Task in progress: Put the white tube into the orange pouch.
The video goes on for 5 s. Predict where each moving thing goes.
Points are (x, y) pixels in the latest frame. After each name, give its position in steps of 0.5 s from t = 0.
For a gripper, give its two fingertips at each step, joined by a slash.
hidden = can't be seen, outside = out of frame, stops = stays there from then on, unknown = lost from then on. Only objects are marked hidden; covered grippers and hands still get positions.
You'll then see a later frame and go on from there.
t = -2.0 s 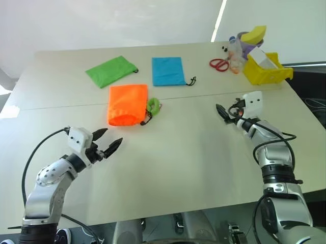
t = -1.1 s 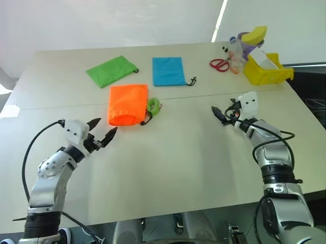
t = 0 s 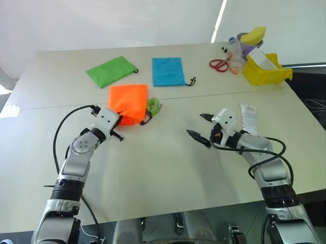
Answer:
orange drawstring pouch: (127, 105) (129, 110) (126, 115) (128, 115) (127, 115) (127, 115) (126, 115) (126, 115) stops
white tube: (249, 123) (249, 123) hidden (251, 123) (249, 122) (194, 139) (159, 146) (144, 133) (130, 122) (126, 121) (124, 121)
left gripper: (121, 112)/(123, 116) (131, 122)/(136, 124) (125, 125)/(130, 127) (127, 125)/(132, 127) (127, 125)/(132, 127) (126, 125)/(131, 128) (128, 124)/(132, 127) (130, 124)/(135, 125) (130, 124)/(136, 125) (130, 124)/(135, 125) (130, 127)/(135, 128)
right gripper: (186, 130)/(199, 115) (191, 130)/(204, 114) (208, 123)/(224, 109) (238, 123)/(256, 117) (241, 127)/(255, 124) (198, 154)/(210, 143) (165, 161)/(174, 148) (148, 144)/(156, 133) (134, 135)/(142, 125) (126, 134)/(134, 123) (129, 143)/(138, 127)

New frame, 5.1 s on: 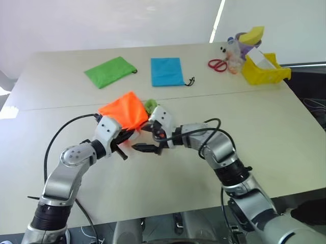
orange drawstring pouch: (124, 113) (122, 114) (120, 115) (120, 115) (122, 116) (128, 121) (130, 122) (133, 123) stops
white tube: (124, 121) (123, 121) (121, 121) (121, 121) (122, 121) hidden (129, 127) hidden hidden hidden hidden
fuzzy green pull ring: (151, 108) (150, 108) (147, 108) (151, 111) (181, 125) (192, 145) (195, 142) (194, 139) (187, 136) stops
left gripper: (130, 129)/(135, 129) (128, 133)/(133, 134) (126, 133)/(131, 134) (126, 133)/(131, 134) (127, 134)/(132, 135) (126, 140)/(131, 142) (127, 133)/(133, 145) (157, 128)/(160, 142) (161, 133)/(161, 143) (164, 137)/(161, 147) (164, 139)/(162, 145)
right gripper: (131, 146)/(140, 128) (150, 126)/(159, 112) (144, 107)/(153, 100) (153, 111)/(156, 107) (183, 123)/(186, 120) (194, 145)/(198, 141) (197, 140)/(200, 137) (195, 137)/(198, 134) (189, 133)/(192, 130) stops

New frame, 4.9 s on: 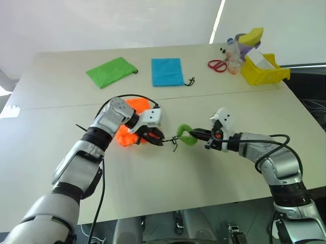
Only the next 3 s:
fuzzy green pull ring: (187, 135) (187, 134) (186, 134) (190, 131) (208, 121) (209, 124) (201, 129)
left gripper: (165, 138)/(163, 145) (162, 140)/(160, 145) (162, 141)/(161, 145) (159, 142)/(158, 146) (145, 145)/(142, 150) (143, 138)/(139, 150) (138, 105)/(145, 125)
right gripper: (189, 132)/(192, 129) (189, 132)/(192, 129) (188, 132)/(191, 129) (192, 129)/(195, 126) (210, 119)/(213, 116) (211, 121)/(216, 117) (205, 129)/(213, 115)

